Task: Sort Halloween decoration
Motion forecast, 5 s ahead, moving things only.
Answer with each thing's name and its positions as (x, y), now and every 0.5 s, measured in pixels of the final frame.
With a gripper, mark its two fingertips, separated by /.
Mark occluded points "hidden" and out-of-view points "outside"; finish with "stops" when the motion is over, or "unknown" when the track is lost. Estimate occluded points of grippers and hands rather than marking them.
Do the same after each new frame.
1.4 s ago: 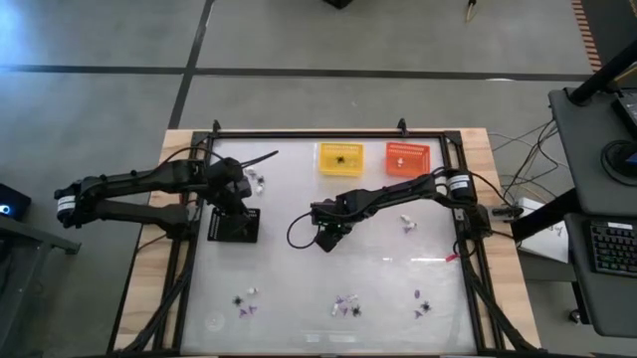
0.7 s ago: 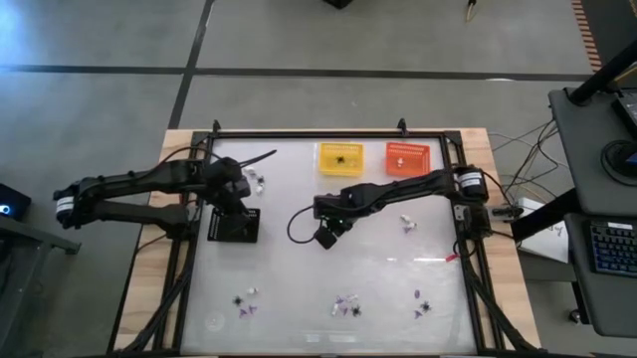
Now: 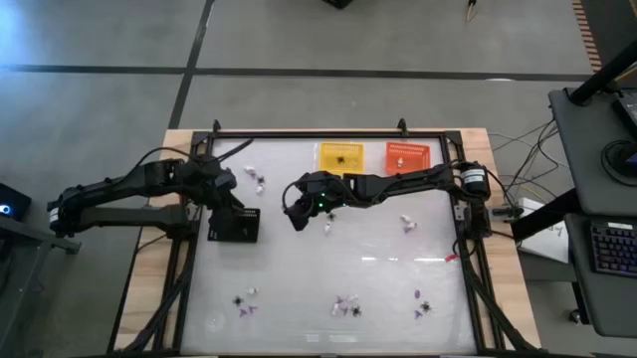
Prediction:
purple bat decoration: hidden hidden hidden (267, 198) (268, 198) (268, 198) (269, 199) (268, 200) (268, 201) (261, 204) (241, 216)
robot's left gripper: (244, 207)/(245, 212) (253, 201)/(254, 205) (263, 195)/(263, 200) (263, 196)/(262, 201) (266, 194)/(266, 200) (270, 196)/(270, 200) (270, 198)/(270, 198) (269, 199)/(269, 199) (268, 200)/(268, 200) (261, 205)/(261, 205) (239, 215)/(239, 215)
robot's right gripper: (284, 210)/(284, 210) (270, 198)/(270, 198) (268, 198)/(268, 198) (268, 201)/(268, 201) (268, 202)/(268, 201) (268, 203)/(268, 203) (268, 203)/(268, 203) (268, 202)/(268, 202) (267, 203)/(269, 201) (269, 201)/(271, 197) (270, 199)/(272, 196)

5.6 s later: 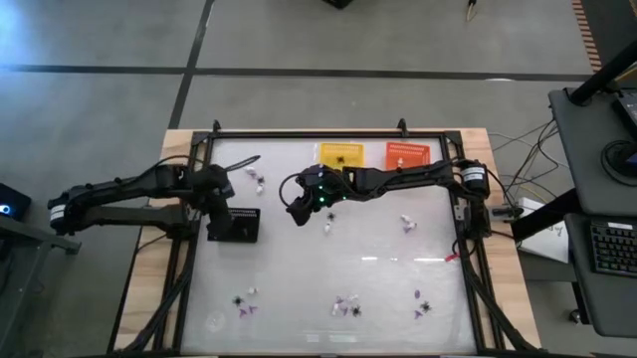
robot's left gripper: (230, 217)/(230, 217) (233, 220)/(233, 220) (234, 219)/(234, 219) (235, 223)/(236, 224) (239, 218)/(241, 224) (251, 209)/(253, 215) (254, 189)/(257, 194) (243, 162)/(247, 167) stops
robot's right gripper: (287, 209)/(290, 206) (290, 210)/(293, 207) (291, 207)/(294, 204) (291, 205)/(294, 202) (305, 210)/(308, 207) (300, 200)/(304, 197) (306, 187)/(309, 184) (292, 168)/(296, 166) (273, 169)/(276, 167) (269, 173)/(273, 170) (292, 171)/(295, 167)

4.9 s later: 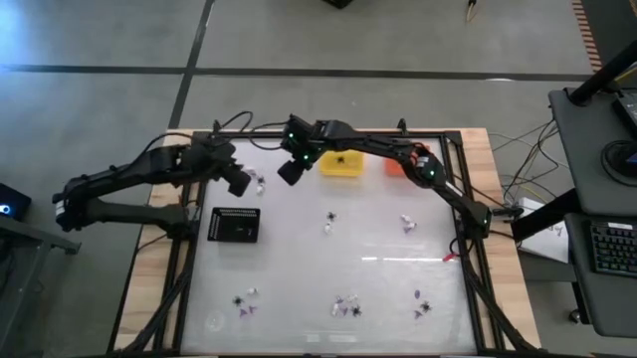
robot's left gripper: (237, 161)/(243, 165) (240, 160)/(244, 163) (249, 166)/(253, 170) (255, 176)/(260, 178) (261, 174)/(266, 175) (258, 180)/(263, 181) (259, 181)/(263, 183) (261, 181)/(261, 181) (271, 168)/(271, 168) (294, 147)/(294, 147) (315, 145)/(315, 145)
robot's right gripper: (288, 174)/(291, 171) (313, 160)/(316, 155) (321, 147)/(325, 143) (324, 147)/(327, 142) (327, 149)/(329, 144) (330, 151)/(333, 146) (332, 155)/(334, 150) (333, 156)/(335, 151) (345, 157)/(347, 152) (352, 141)/(356, 136) (353, 138)/(358, 134)

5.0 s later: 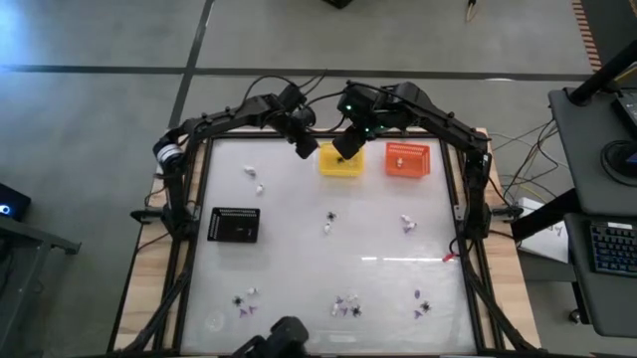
black spider decoration: hidden hidden (331, 148) hidden (339, 166) stops
robot's left gripper: (315, 145)/(315, 145) (327, 148)/(327, 148) (326, 150)/(326, 150) (326, 152)/(327, 155) (306, 155)/(308, 159) (283, 143)/(285, 148) (274, 169)/(276, 175) (264, 205)/(264, 213) (255, 210)/(255, 218) (247, 205)/(246, 213) (245, 205)/(245, 213)
robot's right gripper: (353, 138)/(358, 134) (355, 140)/(360, 135) (357, 141)/(362, 136) (357, 141)/(362, 136) (364, 142)/(368, 137) (398, 152)/(402, 147) (414, 186)/(419, 182) (417, 228)/(423, 225) (413, 266)/(419, 264) (416, 288)/(423, 287) (416, 290)/(422, 290)

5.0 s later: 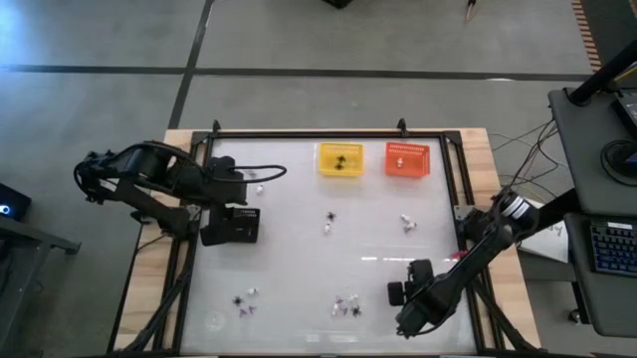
purple bat decoration: hidden hidden hidden hidden hidden hidden hidden hidden (274, 186) (260, 188) (246, 194)
robot's left gripper: (245, 205)/(245, 213) (244, 206)/(244, 214) (244, 206)/(244, 215) (234, 189)/(235, 197) (219, 176)/(221, 183) (228, 182)/(231, 189) (234, 187)/(237, 193) (243, 192)/(245, 196) (249, 191)/(250, 194) (248, 195)/(248, 198) (244, 193)/(245, 197)
robot's right gripper: (416, 290)/(422, 290) (415, 294)/(422, 294) (419, 297)/(420, 297) (394, 290)/(395, 290) (357, 256)/(357, 256) (321, 222)/(321, 222) (295, 197)/(295, 197) (284, 186)/(284, 186) (280, 182)/(280, 182) (262, 185)/(262, 185) (245, 194)/(245, 194)

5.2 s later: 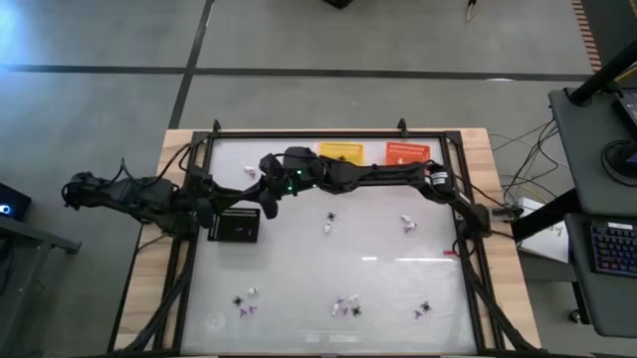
purple bat decoration: (240, 197) (239, 192) (239, 192) (239, 192) (240, 190) (240, 189) (241, 188) (239, 198) (233, 215) (230, 222) (231, 223)
robot's left gripper: (243, 193)/(243, 197) (241, 193)/(241, 195) (241, 192)/(241, 194) (243, 190)/(244, 193) (244, 188)/(244, 189) (244, 189)/(244, 189) (243, 192)/(243, 192) (238, 197)/(238, 197) (228, 222)/(228, 222) stops
robot's right gripper: (241, 196)/(241, 196) (242, 190)/(242, 190) (242, 190)/(242, 190) (241, 190)/(241, 190) (241, 190)/(241, 190) (241, 193)/(241, 193) (242, 196)/(243, 196) (245, 210)/(246, 209) (261, 205)/(262, 204) (308, 200)/(309, 200) (347, 199)/(348, 197)

